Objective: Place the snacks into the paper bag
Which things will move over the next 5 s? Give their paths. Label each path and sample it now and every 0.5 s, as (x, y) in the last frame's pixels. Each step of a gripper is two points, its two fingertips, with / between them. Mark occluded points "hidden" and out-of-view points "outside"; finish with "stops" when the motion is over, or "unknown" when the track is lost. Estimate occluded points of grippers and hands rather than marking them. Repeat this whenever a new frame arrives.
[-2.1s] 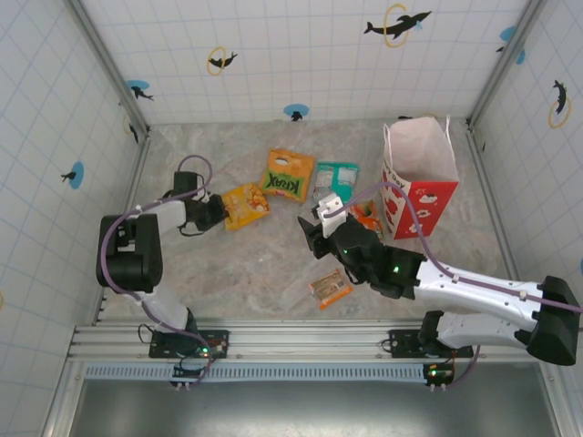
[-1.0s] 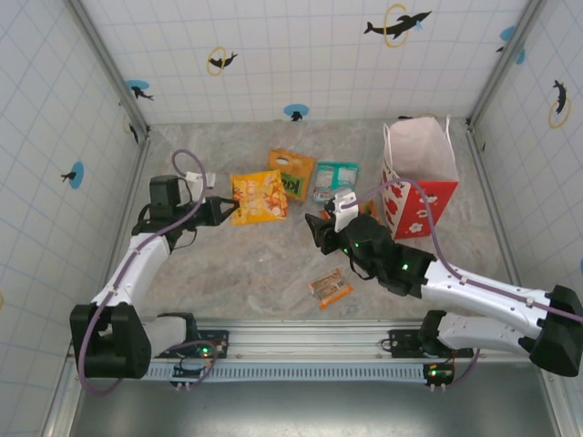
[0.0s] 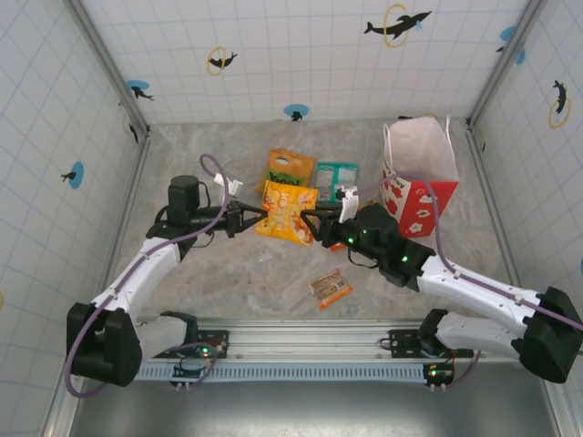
yellow snack bag: (288, 212) (302, 195) (317, 178) (332, 161) (383, 142) (435, 122) hidden hidden hidden (424, 180) (424, 180)
robot's left gripper: (266, 214)/(266, 214) (268, 210)/(268, 210) (263, 203)/(271, 210) (255, 195)/(272, 202) (267, 194)/(283, 201) (268, 194)/(285, 201) (267, 196)/(285, 202) (264, 196)/(283, 202) (262, 198)/(282, 201) (260, 202)/(281, 202) (255, 207)/(278, 204)
robot's right gripper: (302, 213)/(313, 210) (299, 218)/(302, 217) (309, 212)/(310, 211) (340, 175)/(340, 175) (402, 108)/(402, 108) (434, 139)/(435, 139) (431, 145)/(437, 147) (426, 150)/(441, 153) (394, 166)/(411, 166) (365, 200)/(381, 199) (346, 230)/(362, 227)

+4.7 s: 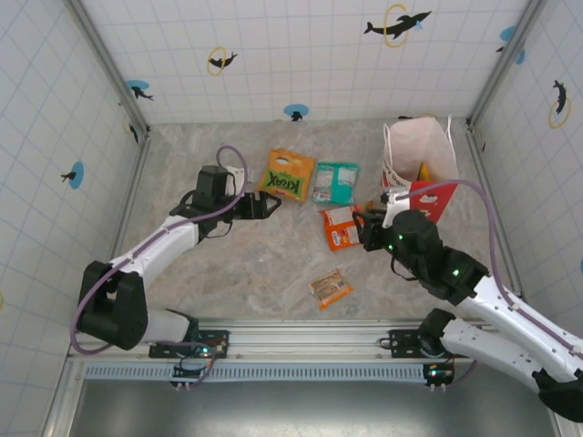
orange and green Krax bag: (288, 175) (288, 175) (288, 175) (288, 175) (288, 175) (288, 174) (283, 173) (274, 173) (272, 180) (280, 205) (288, 232)
robot's left gripper: (258, 203)/(280, 202) (253, 211)/(276, 207) (245, 205)/(266, 197) (248, 192)/(267, 184) (256, 183)/(272, 177) (265, 182)/(274, 179) (268, 181)/(268, 181) (261, 177)/(261, 177) (255, 181)/(255, 181) (258, 210)/(258, 210) (265, 238)/(265, 238)
robot's right gripper: (355, 214)/(370, 211) (342, 236)/(357, 234) (342, 244)/(356, 244) (338, 245)/(352, 244) (336, 243)/(350, 243) (336, 243)/(350, 243) (336, 243)/(350, 243) (337, 242)/(350, 241) (335, 242)/(349, 240) (327, 242)/(342, 235) (317, 248)/(334, 233)

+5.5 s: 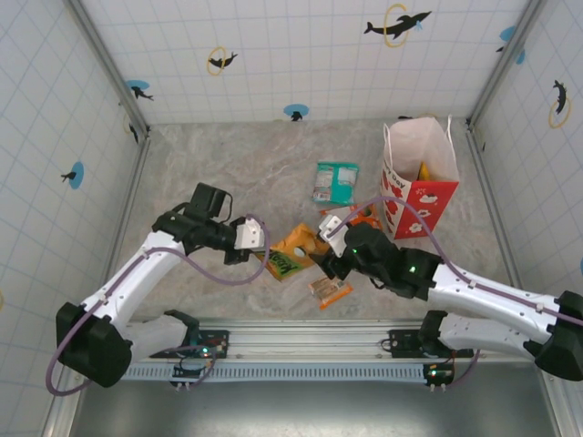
orange and green Krax bag: (293, 251) (297, 259) (301, 259) (305, 245) (320, 215) (339, 155) (394, 103) (442, 103) (435, 127) (422, 149) (410, 171)
robot's left gripper: (270, 250)/(270, 250) (274, 255)/(274, 255) (275, 252)/(275, 252) (278, 225)/(280, 245) (257, 188)/(279, 206) (245, 181)/(273, 192) (250, 182)/(277, 192) (253, 183)/(279, 192) (255, 185)/(281, 195) stops
robot's right gripper: (311, 255)/(329, 233) (304, 261)/(316, 240) (313, 259)/(318, 252) (325, 245)/(325, 245) (342, 221)/(342, 221) (361, 169)/(361, 169) (412, 116)/(412, 116) (459, 129)/(459, 129) (442, 138)/(442, 138) (431, 138)/(443, 141) (435, 140)/(452, 143)

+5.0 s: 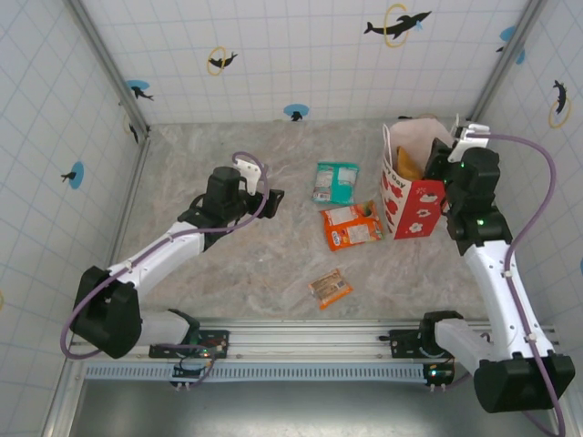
red-orange snack packet with white labels: (352, 225) (352, 225) (352, 225) (352, 225) (352, 225) (354, 226) (336, 226) (317, 227) (305, 230) (302, 238) (305, 245)
robot's left gripper: (258, 184)/(283, 193) (267, 190)/(288, 196) (283, 217)/(300, 214) (306, 231)/(320, 226) (319, 227)/(330, 223) (334, 224)/(337, 223) (331, 218)/(331, 218) (319, 219)/(319, 219) (303, 225)/(303, 225) (298, 238)/(298, 238) (303, 243)/(303, 243)
robot's right gripper: (435, 141)/(452, 143) (394, 168)/(411, 168) (373, 214)/(386, 215) (371, 228)/(384, 230) (370, 232)/(382, 234) (372, 232)/(384, 234) (373, 233)/(386, 234) (369, 231)/(383, 230) (357, 235)/(373, 228) (351, 242)/(369, 229) (337, 252)/(350, 232)

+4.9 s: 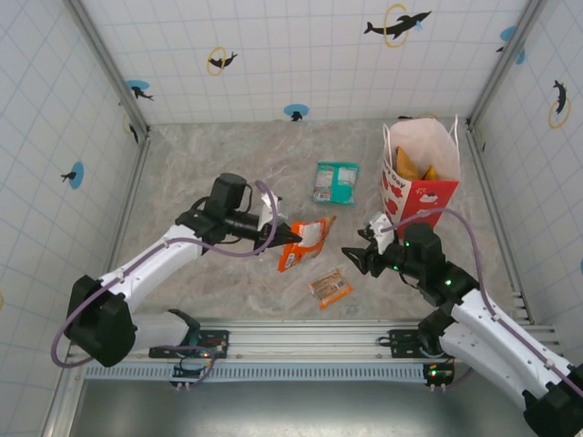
red-orange snack packet with white labels: (305, 241) (306, 259) (304, 259) (305, 256) (312, 252) (327, 245) (352, 196) (398, 126) (435, 107) (445, 106) (445, 109)
robot's left gripper: (301, 240)/(301, 240) (301, 253)/(301, 253) (299, 252)/(299, 252) (300, 247)/(300, 247) (299, 235)/(299, 235) (292, 212)/(301, 239) (257, 195)/(285, 206) (259, 193)/(288, 200) (261, 194)/(289, 201) stops
robot's right gripper: (343, 249)/(357, 234) (322, 263)/(328, 236) (318, 273)/(320, 247) (314, 269)/(316, 246) (317, 258)/(318, 250) (331, 254)/(332, 252) (355, 218)/(357, 217) (391, 123)/(394, 123) (440, 118)/(443, 118) (440, 119)/(443, 119) (442, 114)/(446, 114)

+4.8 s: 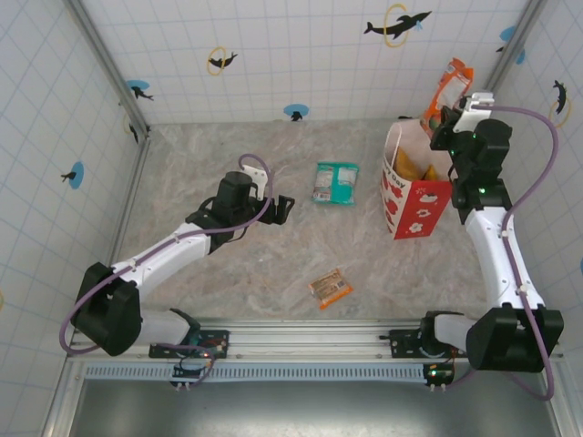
red-orange snack packet with white labels: (446, 99) (442, 124) (440, 144) hidden hidden hidden (430, 172) stops
robot's left gripper: (265, 194)/(293, 201) (267, 194)/(294, 202) (271, 196)/(298, 204) (272, 198)/(299, 206) (274, 194)/(301, 202) (278, 199)/(303, 205) (284, 198)/(306, 201) (294, 190)/(312, 190) (306, 188)/(320, 186) (312, 191)/(324, 188) (320, 189)/(323, 188)
robot's right gripper: (444, 108)/(448, 108) (435, 138)/(438, 138) (440, 148)/(443, 148) (434, 162)/(447, 158) (430, 148)/(447, 143) (395, 190)/(409, 187) (375, 222)/(386, 221) (364, 243)/(374, 242) stops

